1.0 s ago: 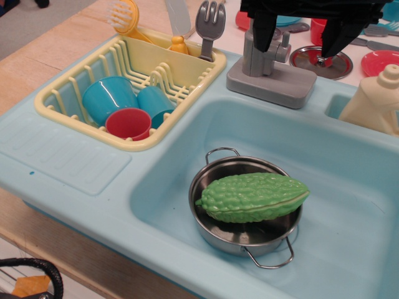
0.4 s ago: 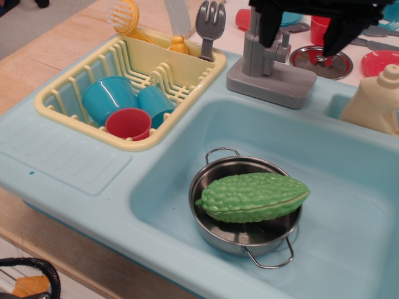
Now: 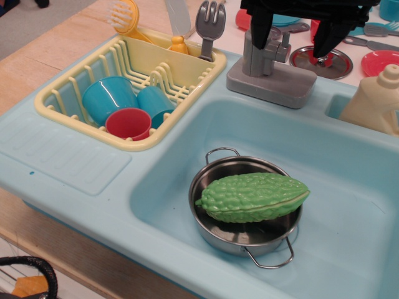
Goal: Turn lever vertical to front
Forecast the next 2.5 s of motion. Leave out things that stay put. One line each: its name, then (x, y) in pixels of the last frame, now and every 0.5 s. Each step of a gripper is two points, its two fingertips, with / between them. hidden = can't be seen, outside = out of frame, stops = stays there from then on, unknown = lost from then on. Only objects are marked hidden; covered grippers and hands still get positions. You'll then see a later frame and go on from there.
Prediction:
black robot gripper: (259, 49)/(317, 57) (267, 47)/(307, 53) (275, 46)/(297, 49) (277, 48)/(291, 49) (274, 58)/(287, 59) (257, 118)/(268, 118)

